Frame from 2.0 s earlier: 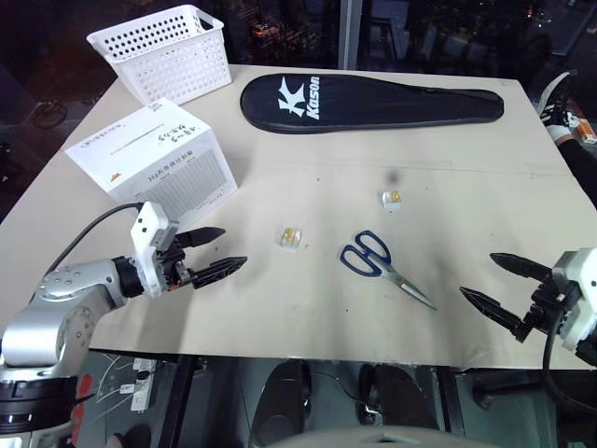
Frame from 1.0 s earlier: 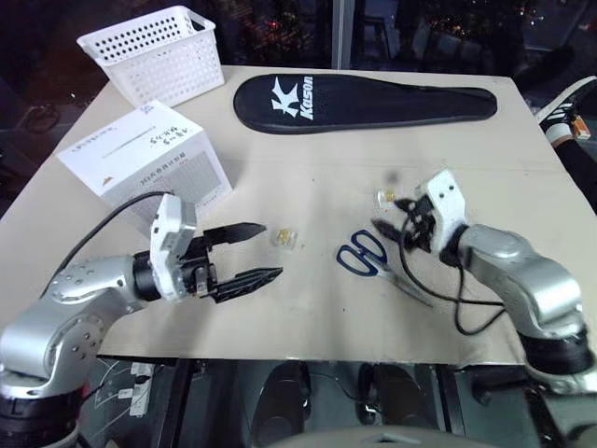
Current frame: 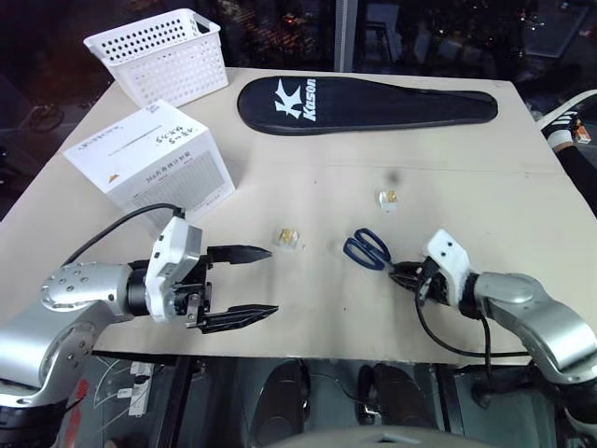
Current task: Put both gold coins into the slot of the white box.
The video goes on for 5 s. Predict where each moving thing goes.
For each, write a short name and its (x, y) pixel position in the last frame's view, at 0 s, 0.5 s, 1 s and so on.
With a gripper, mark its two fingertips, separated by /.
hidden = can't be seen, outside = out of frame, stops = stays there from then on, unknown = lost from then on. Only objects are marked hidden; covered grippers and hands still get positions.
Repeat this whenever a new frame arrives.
blue-handled scissors: (383, 260) (501, 245) (472, 236) hidden hidden hidden hidden hidden hidden hidden hidden
gold coin: (392, 195) (392, 195) (388, 194) (388, 194) (383, 193) hidden hidden (360, 189) (343, 202) (330, 210) (324, 208)
left gripper: (272, 253)/(279, 307) (277, 249)/(284, 302) (282, 244)/(290, 294) (278, 234)/(289, 283) (276, 230)/(291, 276) (274, 232)/(290, 278) (271, 236)/(286, 281) (289, 192)/(298, 211) (310, 193)/(315, 209) (322, 197)/(324, 210) (324, 203)/(328, 216)
right gripper: (393, 266)/(388, 273) (506, 253)/(502, 257) (480, 242)/(471, 245) (402, 203)/(388, 212) (398, 191)/(385, 198) (384, 194)/(382, 205) (383, 193)/(380, 206) (365, 188)/(362, 192) (349, 199)/(346, 205) (337, 207)/(335, 214) (331, 206)/(328, 214)

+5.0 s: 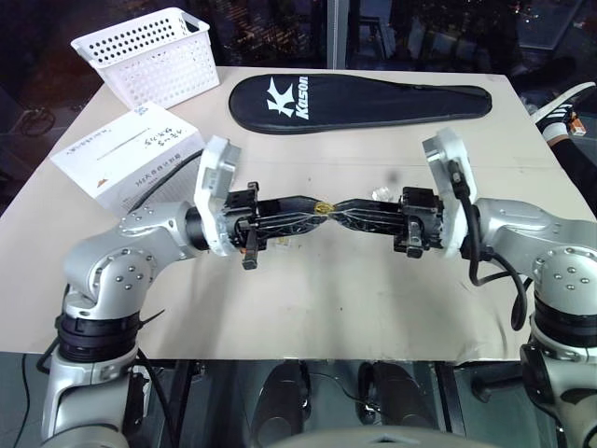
gold coin: (324, 208) (325, 205) (265, 147) (141, 115) (116, 130) hidden hidden hidden hidden hidden hidden
left gripper: (324, 203)/(328, 216) (325, 205)/(328, 213) (262, 148)/(266, 152) (142, 116)/(145, 120) (117, 132)/(120, 136) (117, 133)/(125, 140) (175, 102)/(187, 115) (261, 203)/(281, 213) (271, 223)/(288, 232) (272, 231)/(289, 237) (282, 227)/(295, 233)
right gripper: (331, 206)/(328, 214) (331, 204)/(328, 212) (355, 173)/(336, 218) (363, 159)/(344, 216) (368, 162)/(349, 225) (369, 163)/(350, 227) (373, 173)/(354, 235) (376, 188)/(361, 246) (375, 189)/(358, 245) (379, 196)/(361, 252) (388, 208)/(368, 261)

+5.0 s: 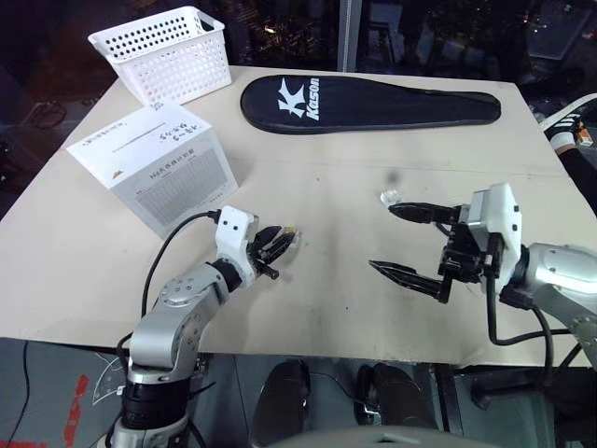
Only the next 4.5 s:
gold coin: (289, 232) (289, 232) (289, 232) (293, 233) (274, 203) (140, 55) (129, 118) (126, 131) hidden hidden
left gripper: (282, 227)/(295, 233) (289, 228)/(297, 232) (287, 229)/(296, 233) (291, 230)/(294, 232) (270, 198)/(272, 201) (134, 46)/(137, 49) (127, 111)/(129, 114) (125, 127)/(129, 130) (204, 54)/(215, 64) (263, 221)/(277, 233)
right gripper: (388, 208)/(368, 261) (391, 204)/(369, 259) (391, 205)/(369, 259) (391, 205)/(369, 259) (391, 202)/(368, 257) (383, 175)/(361, 234) (387, 153)/(363, 220) (387, 153)/(363, 220) (403, 155)/(374, 213) (470, 229)/(437, 264)

